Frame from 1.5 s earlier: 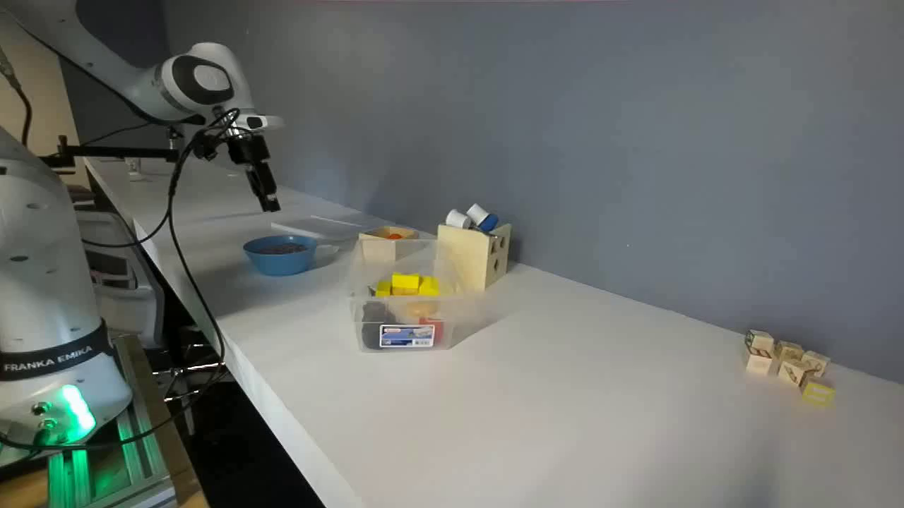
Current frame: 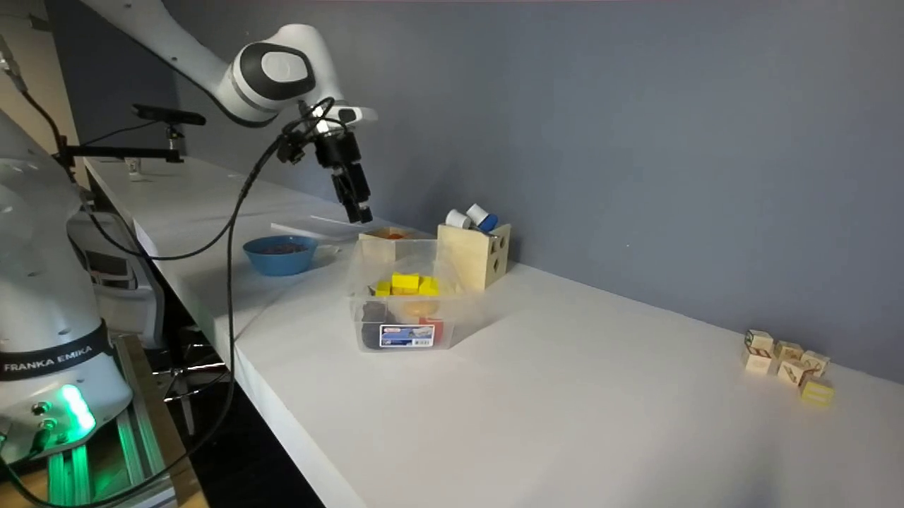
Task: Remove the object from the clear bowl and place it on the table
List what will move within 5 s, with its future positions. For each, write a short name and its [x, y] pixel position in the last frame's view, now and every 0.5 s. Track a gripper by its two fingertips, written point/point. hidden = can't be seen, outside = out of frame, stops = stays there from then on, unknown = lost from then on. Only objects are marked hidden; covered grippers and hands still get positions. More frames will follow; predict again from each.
gripper: [369, 221]/[358, 222] [400, 249]/[392, 247] [407, 254]/[398, 252] [410, 285]/[397, 282] [416, 288]/[398, 285] [433, 298]/[412, 297] [424, 302]/[413, 303] [395, 309]/[395, 309] [393, 307]/[393, 307] [392, 299]/[392, 300] [393, 309]/[396, 307]

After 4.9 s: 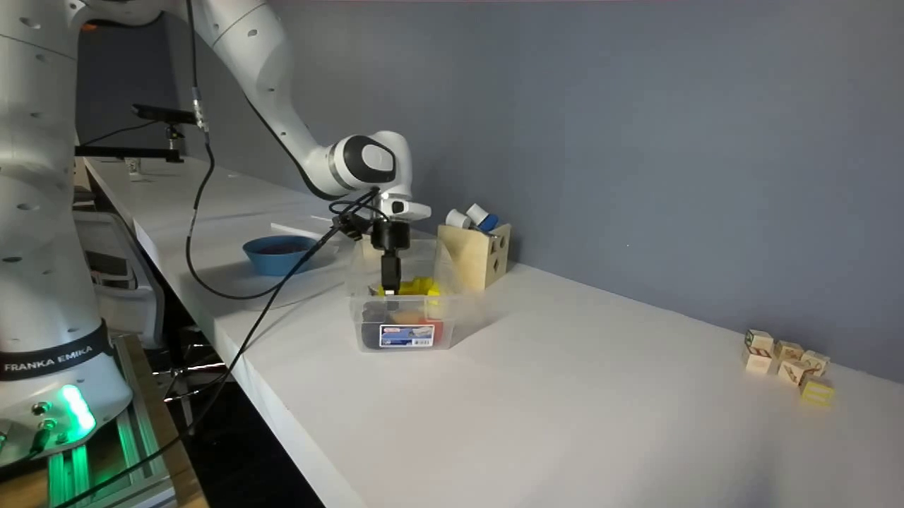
dark round object: [376, 316] [377, 316] [387, 322] [389, 322] [389, 323] [385, 333] [396, 317] [399, 245] [398, 206] [385, 217] [372, 228]
gripper: [392, 308]/[394, 308] [389, 313]/[392, 315] [413, 304]/[408, 317] [419, 299]/[411, 322] [399, 322]/[396, 338] [383, 339]/[385, 345] [397, 312]/[399, 314] [398, 237]/[398, 238] [402, 197]/[398, 198] [392, 194]/[386, 193] [377, 208]/[368, 206]

